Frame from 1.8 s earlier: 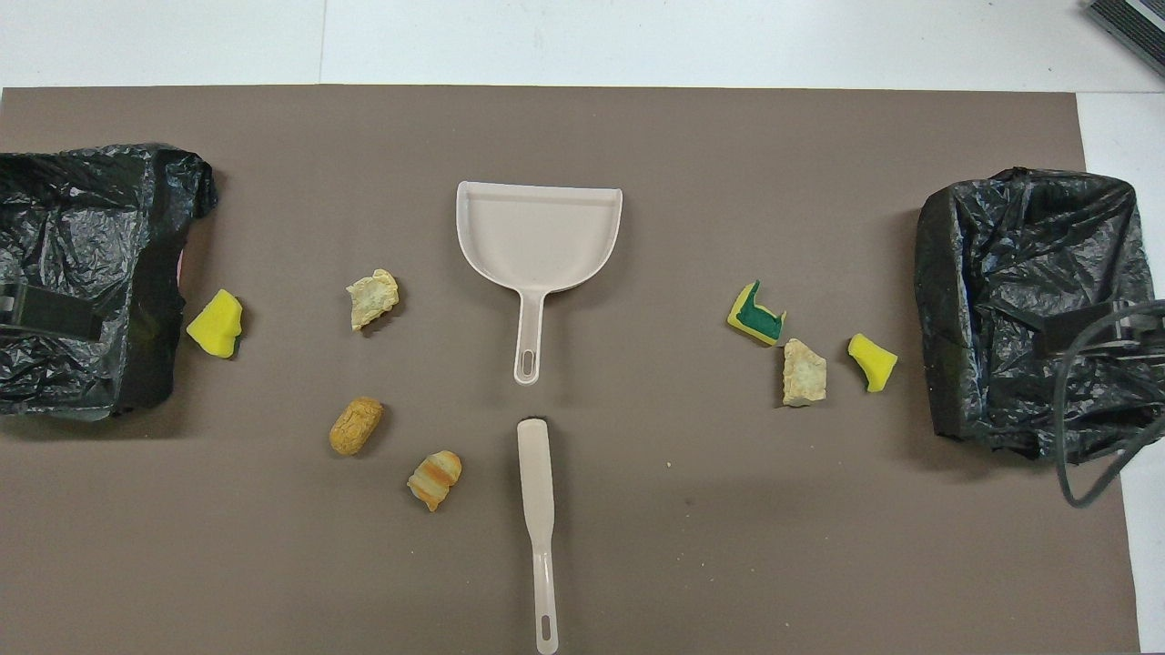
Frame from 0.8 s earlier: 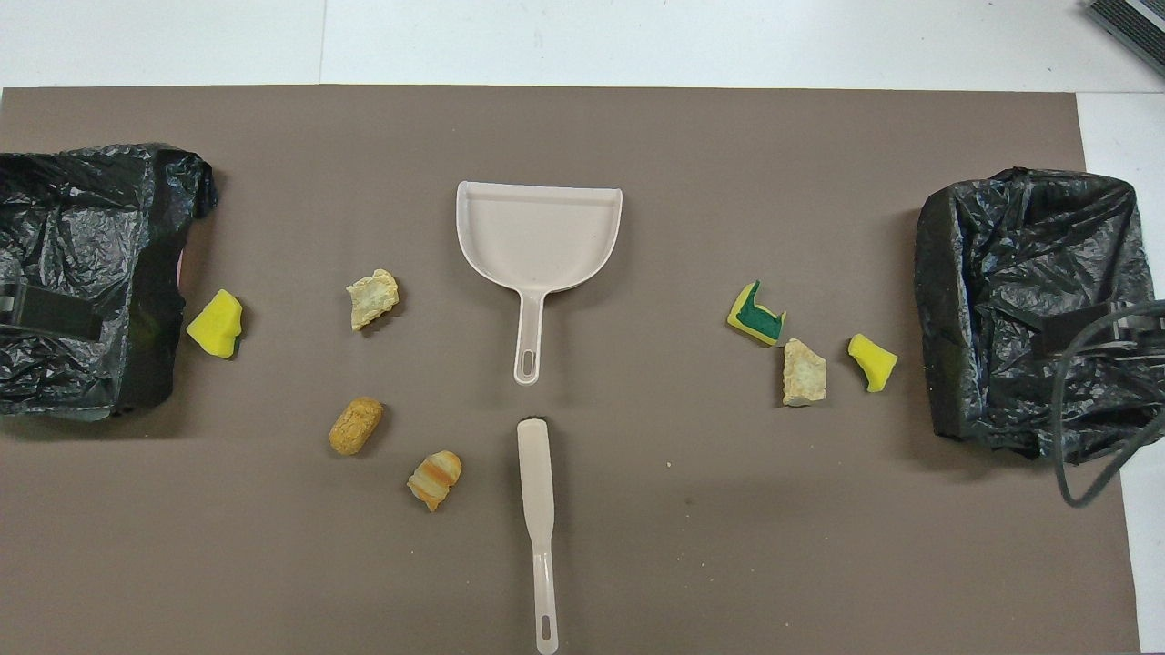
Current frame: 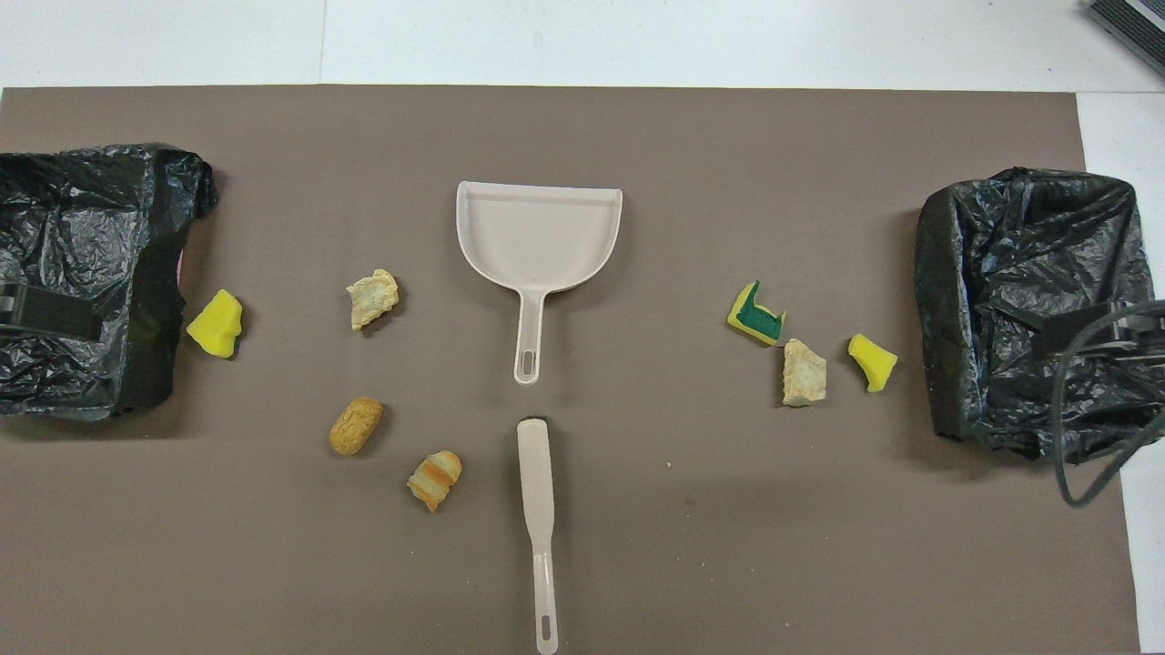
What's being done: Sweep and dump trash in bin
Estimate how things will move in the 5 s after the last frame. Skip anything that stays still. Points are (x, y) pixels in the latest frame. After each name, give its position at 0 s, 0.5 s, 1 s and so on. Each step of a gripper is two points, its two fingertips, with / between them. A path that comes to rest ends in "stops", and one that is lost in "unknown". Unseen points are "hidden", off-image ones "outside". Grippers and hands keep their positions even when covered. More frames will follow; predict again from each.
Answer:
robot's left gripper: (87, 326)/outside (87, 326)/outside (87, 326)/outside (87, 326)/outside (100, 327)/outside (167, 338)/(59, 322) (333, 403)/(236, 386) (445, 458)/(359, 437) (537, 533)/(459, 515) (576, 570)/(504, 560) (572, 576)/(501, 570)
robot's right gripper: (1144, 352)/(1040, 348) (1144, 352)/(1040, 348) (1144, 352)/(1040, 348) (1144, 352)/(1040, 348) (1144, 352)/(1040, 348) (1141, 351)/(1037, 347) (1038, 326)/(941, 333) (898, 287)/(811, 296) (767, 284)/(688, 280) (727, 285)/(650, 277) (734, 282)/(657, 273)

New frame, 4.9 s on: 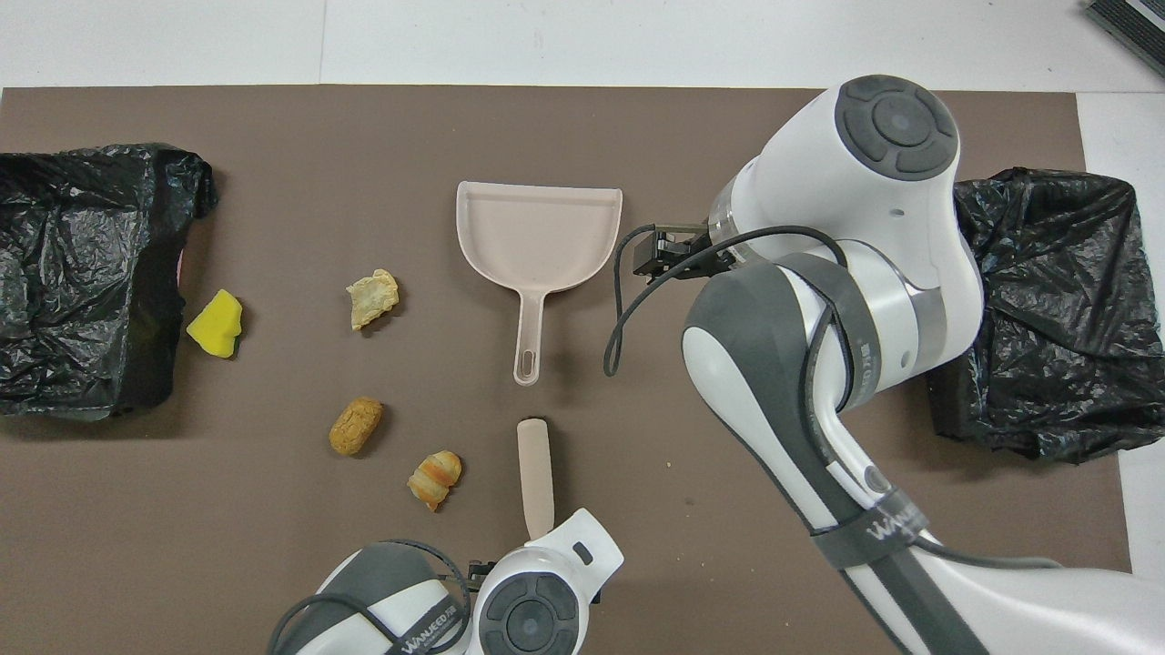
beige dustpan: (537, 260) (537, 260) (537, 260) (537, 260) (537, 260) (537, 260) (537, 259) (541, 256) (562, 250) (621, 266) (650, 337)
beige hand brush: (539, 528) (539, 528) (539, 528) (539, 528) (532, 528) (465, 500) (348, 440) (223, 366) (188, 344) (225, 355) (341, 364)
yellow sponge piece: (215, 324) (215, 324) (215, 324) (215, 324) (215, 324) (215, 324) (215, 324) (215, 324) (219, 324) (249, 324) (369, 333)
robot's left gripper: (571, 576)/(501, 569) (575, 581)/(508, 577) (576, 586)/(514, 584) (575, 593)/(522, 597) (558, 593)/(538, 595) (492, 576)/(472, 578) (369, 503)/(347, 507) (223, 424)/(199, 427) (195, 410)/(172, 411) (232, 418)/(211, 417) (347, 427)/(327, 425)
robot's right gripper: (731, 283)/(654, 275) (738, 280)/(661, 271) (738, 280)/(662, 270) (704, 271)/(630, 263) (600, 299)/(531, 286) (574, 318)/(506, 307) (567, 326)/(509, 320) (560, 328)/(538, 328) (614, 313)/(591, 322) (709, 294)/(696, 314) (738, 315)/(738, 339)

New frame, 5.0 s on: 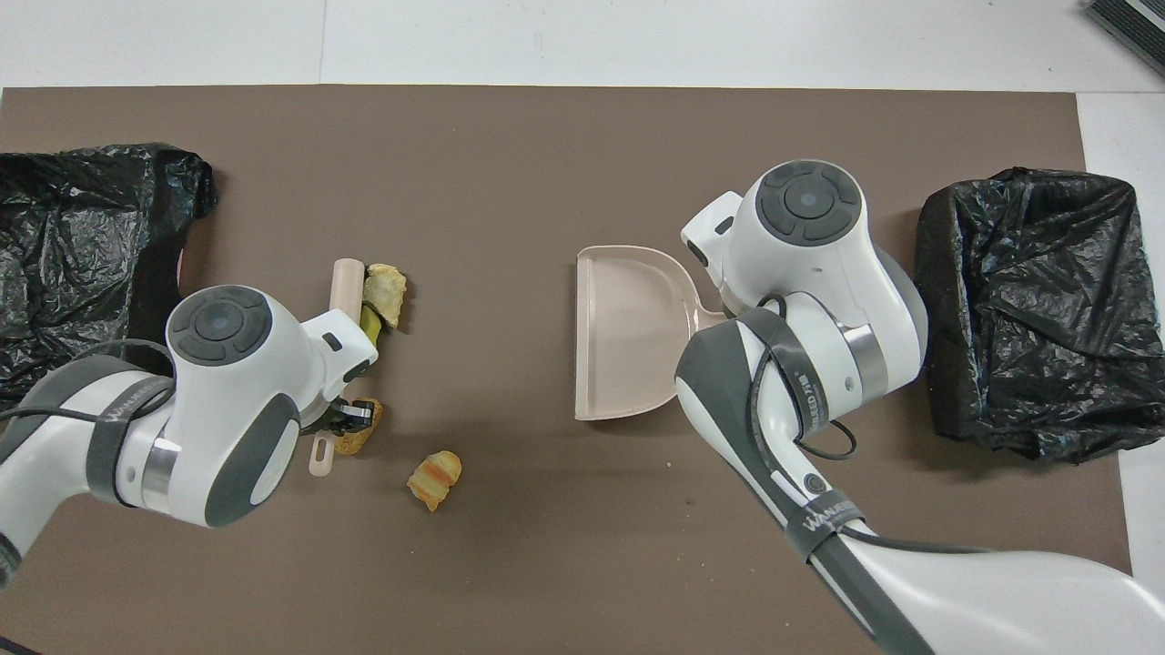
beige dustpan: (650, 333) (649, 372) (647, 373) (652, 378) (648, 376) (628, 373) (602, 375) (592, 375) (582, 373) (553, 404) (553, 441)
beige hand brush: (335, 362) (382, 387) (363, 433) (357, 432) (293, 431) (283, 471) (276, 514) (312, 541) (365, 535) (415, 492) (388, 489)
yellow sponge piece: (362, 331) (418, 358) (397, 397) (393, 399) (325, 384) (307, 420) (298, 450) (328, 472) (378, 469) (467, 438) (506, 487)
pale bread chunk: (384, 293) (436, 299) (414, 302) (421, 302) stops
brown oval nugget: (355, 426) hidden hidden hidden (333, 432) (324, 458) (323, 493) (357, 512) (404, 514) (417, 562) (412, 580)
striped croissant piece: (435, 479) (435, 479) (435, 479) (435, 479) (435, 479) (435, 479) (435, 479) (435, 479) (444, 473) (446, 491) (446, 529)
robot's left gripper: (339, 425)/(319, 424) (392, 454)/(372, 451) (369, 503)/(346, 505) (374, 495)/(353, 498) (317, 489)/(296, 495) (305, 531)/(284, 537) (295, 572)/(273, 580) (332, 601)/(311, 609) (391, 591)/(370, 599) (443, 547)/(423, 553) (416, 549)/(395, 556)
robot's right gripper: (739, 313)/(738, 337) (738, 337)/(741, 360) (732, 341)/(735, 364) (740, 347)/(743, 370) (738, 347)/(738, 371) (716, 369)/(712, 392) (690, 389)/(682, 412) (679, 396)/(670, 418) (669, 396)/(659, 417) (642, 419)/(635, 441) (645, 436)/(643, 459)

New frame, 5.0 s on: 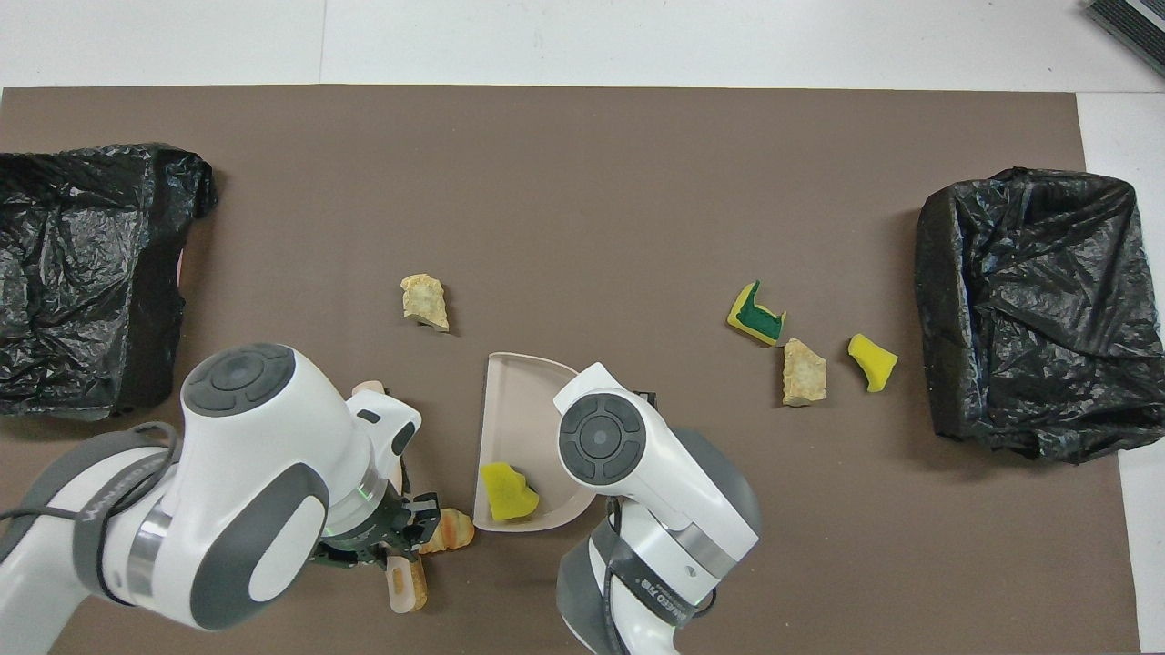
beige dustpan: (553, 444) (572, 490) (590, 508) (604, 518) (597, 512) (591, 502) (595, 482) (601, 468) stops
beige hand brush: (386, 489) (360, 561) (380, 593) (416, 581) (489, 539) (537, 521) (485, 437) (391, 334) (354, 301) (359, 329) (383, 394)
yellow sponge piece: (508, 491) (537, 543) (559, 563) (576, 573) (573, 566) (572, 556) (578, 541) (581, 526) stops
pale bread chunk: (424, 302) (424, 302) (424, 302) (424, 302) (424, 302) (424, 302) (424, 302) (424, 302) (424, 302) (433, 319) (462, 367)
brown oval nugget: (411, 580) (410, 580) hidden hidden hidden hidden hidden (512, 542) stops
striped croissant piece: (446, 531) (446, 531) (456, 525) (474, 513) (523, 479) (562, 459) (569, 443) (575, 426) stops
robot's left gripper: (411, 551)/(390, 558) (386, 624)/(364, 636) outside (450, 639)/(430, 649) (529, 610)/(509, 615) (567, 590)/(547, 594) (517, 509)/(497, 515) (402, 396)/(382, 397) (318, 351)/(301, 343) (306, 374)/(291, 362) (324, 447)/(312, 432)
robot's right gripper: (647, 438)/(645, 461) (668, 470)/(670, 493) (697, 496)/(699, 516) (704, 510)/(705, 516) (682, 490)/(682, 496) (669, 472)/(669, 478) (671, 456)/(671, 462) (684, 435)/(681, 465) (707, 425)/(710, 462) (717, 429)/(722, 464) (718, 443)/(722, 469)

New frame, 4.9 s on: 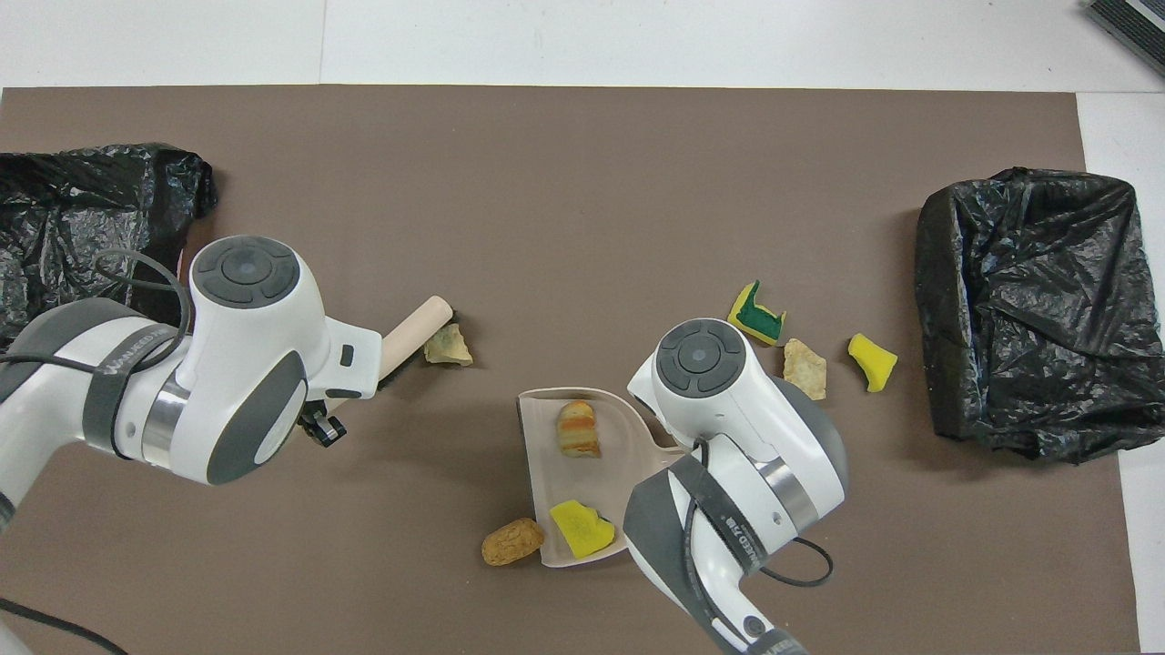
beige dustpan: (601, 471) (601, 471) (604, 468) (604, 468) (603, 470) (600, 472) (599, 471) (599, 471) (599, 467) (604, 451) (614, 424)
beige hand brush: (370, 371) (425, 462) (430, 502) (412, 519) (449, 533) (494, 554) (482, 585) (468, 608) (518, 578) (558, 542) (545, 548)
yellow sponge piece: (581, 528) (582, 528) (584, 526) (584, 526) (582, 528) (580, 529) (579, 528) (579, 528) (589, 515) (616, 480) (622, 455)
pale bread chunk: (446, 344) (508, 437) (515, 446) (513, 442) (532, 448) (555, 457) (559, 460) (559, 460) (563, 455) (576, 436) (585, 411)
brown oval nugget: (512, 542) (512, 542) (512, 542) (512, 542) hidden hidden (510, 542) (511, 541) (534, 520) (580, 476) (582, 455)
striped croissant piece: (579, 429) (580, 429) (582, 426) (582, 426) (582, 428) (582, 429) (584, 428) (584, 428) (587, 422) (597, 402) (608, 375)
robot's left gripper: (314, 426)/(301, 412) (375, 517)/(364, 502) (386, 565)/(371, 550) (380, 611)/(358, 606) (462, 596)/(442, 594) (518, 619)/(497, 615) outside outside (554, 628)/(537, 639) (600, 594)/(581, 602) (570, 609)/(551, 614)
robot's right gripper: (718, 439)/(723, 471) (720, 444)/(724, 467) (722, 441)/(725, 464) (722, 442)/(726, 465) (719, 443)/(723, 466) (717, 442)/(721, 465) (716, 442)/(720, 464) (716, 442)/(720, 465) (717, 442)/(720, 464) (721, 428)/(725, 451) (729, 413)/(731, 435)

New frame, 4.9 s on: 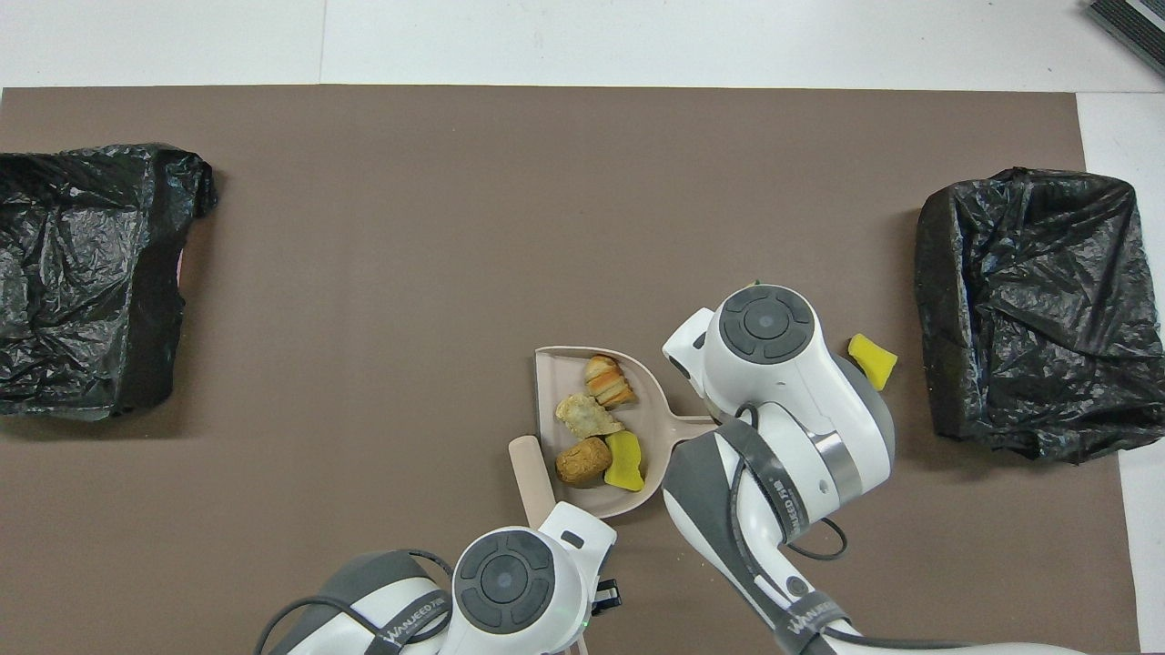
beige dustpan: (613, 429) (615, 410) (670, 384) (799, 362) (953, 346) (1102, 335) (1131, 299) (1145, 284) (1138, 275) stops
beige hand brush: (550, 548) (530, 551) (536, 578) (542, 576) stops
yellow sponge piece: (623, 460) (621, 441) (678, 417) (804, 398) (958, 383) (1126, 369) (1136, 338) (1139, 327) hidden hidden hidden
pale bread chunk: (584, 417) (586, 394) (641, 366) (766, 344) (916, 329) (1069, 319) (1029, 305) (998, 303) stops
brown oval nugget: (582, 460) (581, 439) (636, 417) (762, 397) (914, 383) (1071, 374) (1035, 351) (1006, 352) stops
striped croissant piece: (608, 380) (610, 359) (663, 332) (785, 306) (934, 287) (1092, 277) (1067, 262) (1030, 275) stops
robot's left gripper: (581, 611)/(562, 617) (549, 621)/(528, 625) outside (563, 653)/outside (563, 651)/(544, 653) (570, 652)/outside (568, 584)/(494, 584) (480, 480)/(399, 470) (375, 397)/(283, 384) (210, 344)/(107, 332) (141, 333)/(34, 321)
robot's right gripper: (731, 414)/(733, 437) (733, 400)/(733, 423) (793, 373)/(795, 396) (893, 345)/(897, 369) (1112, 330)/(1121, 356) outside outside outside outside outside outside

